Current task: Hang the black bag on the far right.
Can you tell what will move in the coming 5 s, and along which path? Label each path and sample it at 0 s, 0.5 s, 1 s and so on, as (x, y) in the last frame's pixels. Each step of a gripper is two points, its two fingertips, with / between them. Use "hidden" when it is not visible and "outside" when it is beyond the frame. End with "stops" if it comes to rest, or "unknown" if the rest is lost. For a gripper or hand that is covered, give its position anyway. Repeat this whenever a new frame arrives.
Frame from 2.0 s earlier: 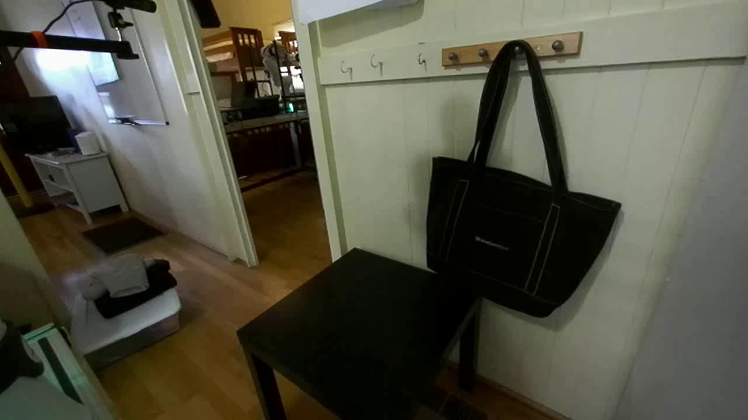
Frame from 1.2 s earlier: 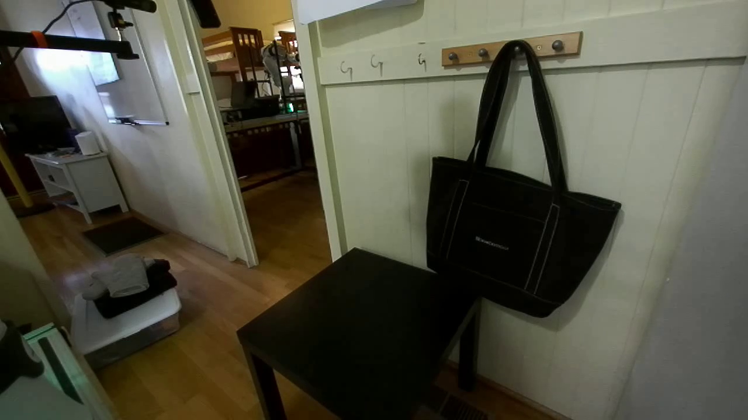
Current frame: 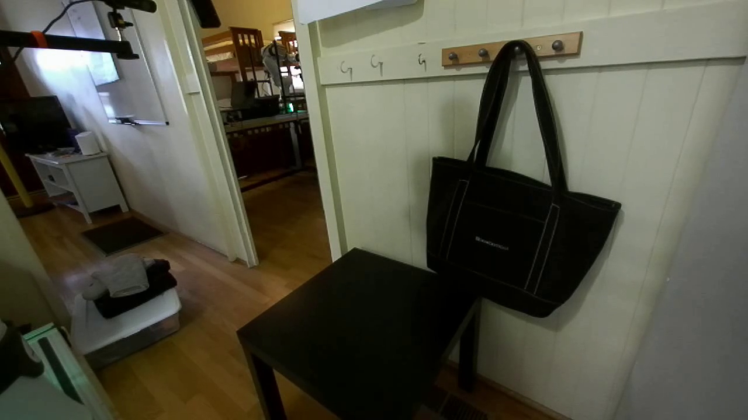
gripper: outside/(216, 26) outside/(216, 26) outside/(216, 26) outside/(216, 26) outside/(253, 25) (348, 10)/(311, 35) (350, 12)/(313, 36) (388, 17)/(360, 44) (429, 39)/(401, 59) (454, 50)/(424, 64) (472, 55)/(442, 67)

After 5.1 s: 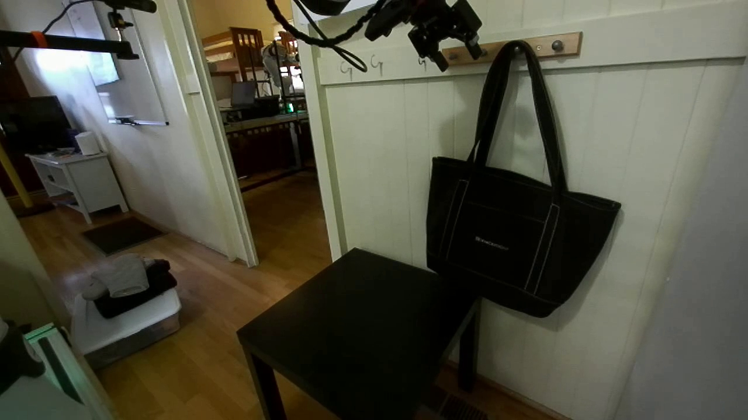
gripper: (479, 55)/(448, 67) (493, 57)/(462, 69) (493, 53)/(463, 66) (484, 62)/(454, 67) (489, 71)/(458, 75) (498, 81)/(466, 87) (502, 87)/(470, 96) (502, 83)/(471, 93) (504, 84)/(475, 94) (506, 86)/(482, 94) (512, 85)/(484, 95)

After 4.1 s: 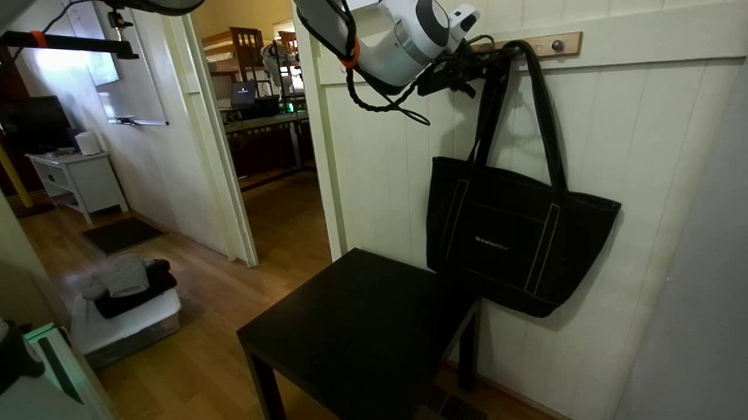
black tote bag: (518, 215) (518, 215) (518, 215) (518, 215) (517, 212) (516, 209) (513, 203) (512, 198) (517, 203) (523, 208) (525, 206)
gripper: (504, 84)/(475, 94) (507, 86)/(484, 94) (512, 85)/(484, 95) (511, 88)/(492, 94) (506, 86)/(503, 87) (507, 81)/(505, 82) (513, 71)/(510, 72) (509, 66)/(507, 67) (517, 66)/(514, 68) (526, 69)/(523, 71) (531, 67)/(528, 69)

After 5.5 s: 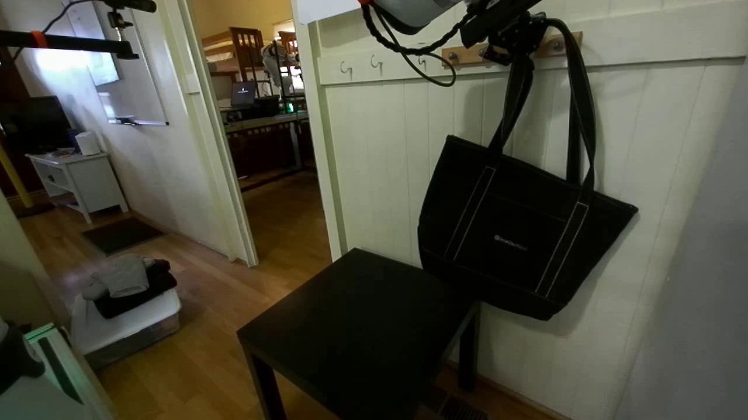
black tote bag: (524, 205) (531, 207) (525, 210) (528, 211) (529, 212) (535, 215) (545, 220) (550, 222) stops
gripper: (533, 67)/(530, 68) (539, 68)/(536, 69) (531, 75)/(529, 77) (536, 76)/(533, 77) (537, 78)/(534, 79) (535, 81)/(532, 82) (538, 83)/(522, 91) (543, 77)/(505, 92) (537, 78)/(499, 91) (538, 76)/(500, 87) (527, 83)/(491, 91)

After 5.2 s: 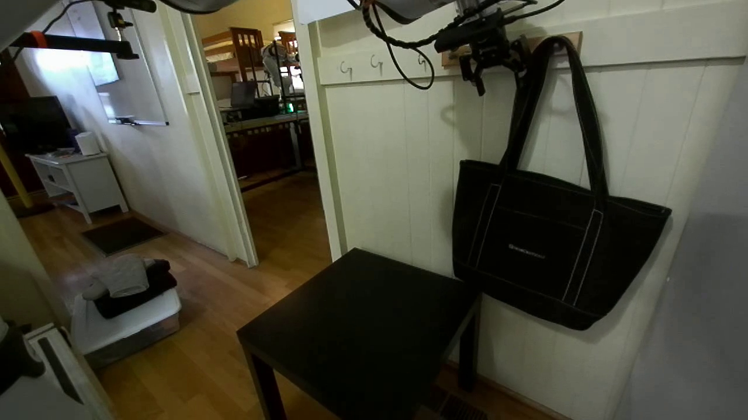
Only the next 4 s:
gripper: (521, 86)/(485, 94) (506, 98)/(471, 104) (497, 99)/(462, 105) (481, 107)/(445, 113) (473, 101)/(436, 111) (466, 80)/(427, 95) (462, 68)/(423, 85) (460, 62)/(422, 81) (460, 62)/(422, 81)

